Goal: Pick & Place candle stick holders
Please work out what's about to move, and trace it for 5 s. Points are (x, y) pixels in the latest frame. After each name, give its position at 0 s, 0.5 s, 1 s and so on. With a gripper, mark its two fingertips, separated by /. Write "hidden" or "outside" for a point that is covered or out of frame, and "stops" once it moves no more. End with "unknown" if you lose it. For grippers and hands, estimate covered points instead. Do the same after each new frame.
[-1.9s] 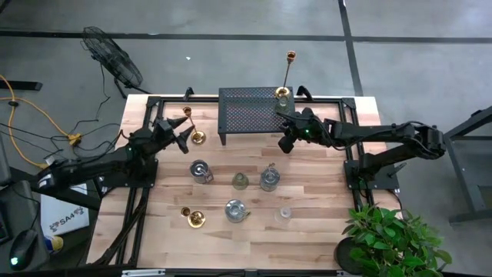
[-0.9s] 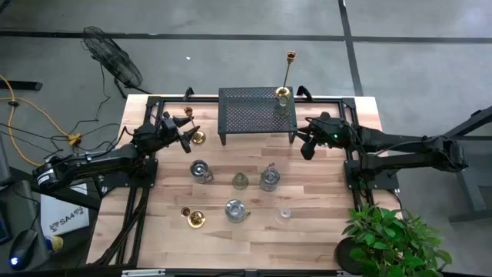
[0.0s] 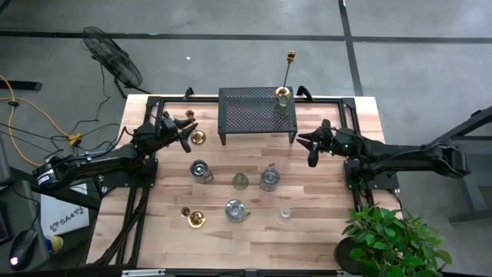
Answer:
medium gold candlestick holder: (195, 129) (196, 130) (197, 119) (215, 102) (233, 85) (247, 76) (255, 76) (263, 76) stops
robot's left gripper: (196, 120)/(198, 124) (197, 123)/(197, 123) (199, 111)/(199, 111) (204, 89)/(204, 90) (238, 70)/(238, 70) (256, 65)/(256, 65) (267, 66)/(267, 66) stops

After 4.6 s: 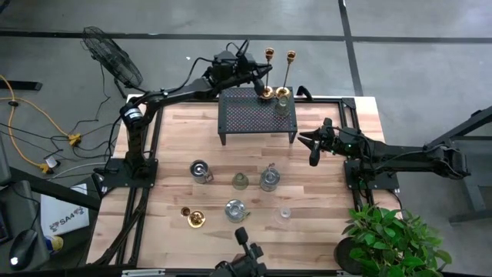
robot's left gripper: (271, 65)/(271, 66) (269, 65)/(270, 65) (270, 67)/(271, 68) (270, 69)/(271, 70) (269, 68)/(272, 73) (263, 71)/(268, 79) (248, 81)/(251, 91) (212, 116)/(211, 126) (175, 154)/(173, 164) (179, 182)/(173, 190) (183, 202)/(176, 211)

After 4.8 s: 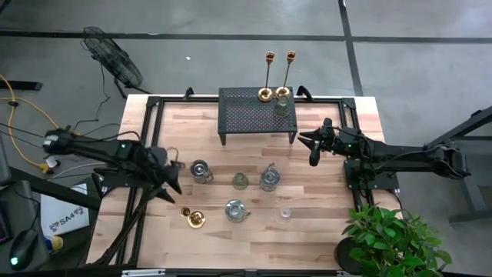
short gold candlestick holder: (193, 217) (193, 217) (193, 217) (194, 217) (193, 217) (201, 203) (205, 172) (209, 141) (214, 122) (224, 108) (230, 97)
robot's left gripper: (181, 195)/(174, 203) (187, 207)/(180, 216) (196, 212)/(188, 221) (195, 216)/(190, 221) (194, 217)/(193, 218) (203, 201)/(203, 202) (207, 167)/(207, 167) (209, 133)/(209, 134) (211, 116)/(212, 116) (221, 101)/(221, 101) (235, 84)/(235, 84)

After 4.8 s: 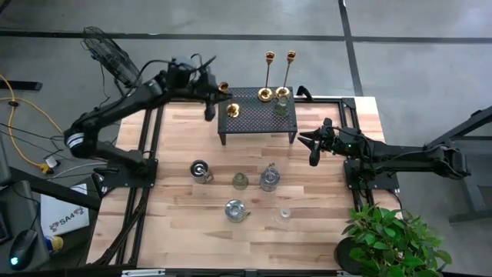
short gold candlestick holder: (229, 100) (233, 91) (236, 83) (240, 78) (242, 79) (245, 80) (248, 81) stops
robot's left gripper: (231, 94)/(231, 95) (240, 81)/(240, 81) (240, 78)/(240, 79) (241, 73)/(241, 74) (249, 77)/(249, 77) (249, 74)/(249, 74) (251, 75)/(251, 75) (251, 76)/(251, 77) (250, 77)/(250, 77) stops

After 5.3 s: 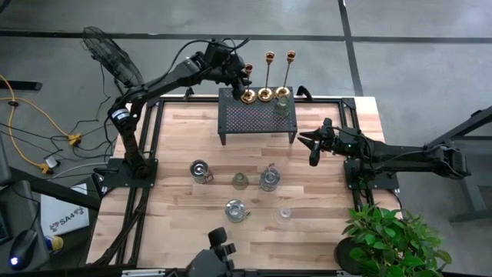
robot's left gripper: (248, 76)/(251, 82) (234, 80)/(237, 90) (219, 97)/(221, 106) (212, 113)/(214, 123) (211, 131)/(212, 143) stops
robot's right gripper: (297, 137)/(299, 134) (297, 137)/(299, 134) (297, 137)/(299, 134) (297, 138)/(298, 135) (295, 153)/(295, 149) (297, 178)/(296, 174) (301, 207)/(300, 203) (298, 213)/(296, 206) (296, 222)/(292, 209) (287, 220)/(283, 207) (284, 222)/(280, 210)

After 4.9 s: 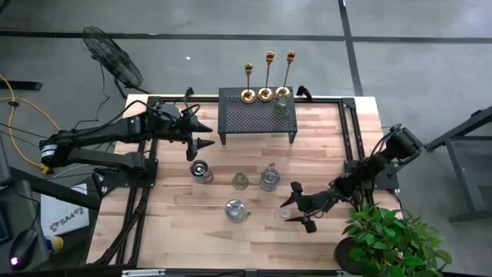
clear glass candle holder: (284, 215) (284, 215) (283, 214) (282, 200) (274, 164) (266, 136) (263, 120) (262, 109) (262, 108) stops
robot's right gripper: (285, 221)/(280, 209) (284, 221)/(280, 212) (283, 219)/(280, 213) (284, 208)/(282, 201) (272, 167)/(274, 159) (255, 130)/(259, 125) (253, 114)/(259, 111) (259, 104)/(265, 102) (261, 100)/(267, 99) stops

